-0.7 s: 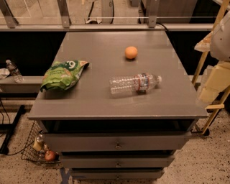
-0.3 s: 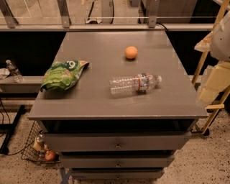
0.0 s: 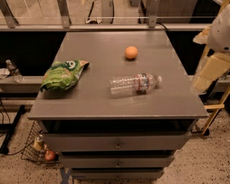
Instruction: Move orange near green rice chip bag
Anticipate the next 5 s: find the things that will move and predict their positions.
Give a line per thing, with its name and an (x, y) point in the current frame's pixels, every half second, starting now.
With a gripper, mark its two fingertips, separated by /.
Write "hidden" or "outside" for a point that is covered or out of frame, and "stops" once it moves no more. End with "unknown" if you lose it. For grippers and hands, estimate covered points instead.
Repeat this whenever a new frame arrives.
orange: (131, 52) (131, 52) (131, 52) (131, 52) (131, 52) (131, 52) (131, 52) (131, 52) (131, 52) (128, 48) (123, 42)
robot gripper with yellow fingers: (194, 91)/(193, 40) (180, 76)/(188, 34) (171, 67)/(188, 28) (161, 61)/(181, 28) (149, 60)/(168, 32) (135, 62)/(152, 38) (121, 64)/(135, 44) (121, 60)/(133, 45) (125, 55)/(129, 48) (122, 52)/(127, 44) (119, 48)/(123, 39)

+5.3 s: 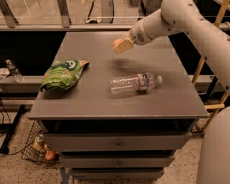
orange: (119, 45) (101, 52) (85, 61) (82, 71) (84, 74) stops
robot gripper with yellow fingers: (115, 51)/(119, 41) (97, 58)/(100, 48) (83, 68)/(82, 56) (81, 78)/(79, 65) (83, 80)/(81, 68) (83, 81)/(80, 70) (83, 82)/(79, 70) (87, 86)/(80, 65) (88, 88)/(80, 64) (93, 82)/(91, 53) (102, 72)/(101, 42)

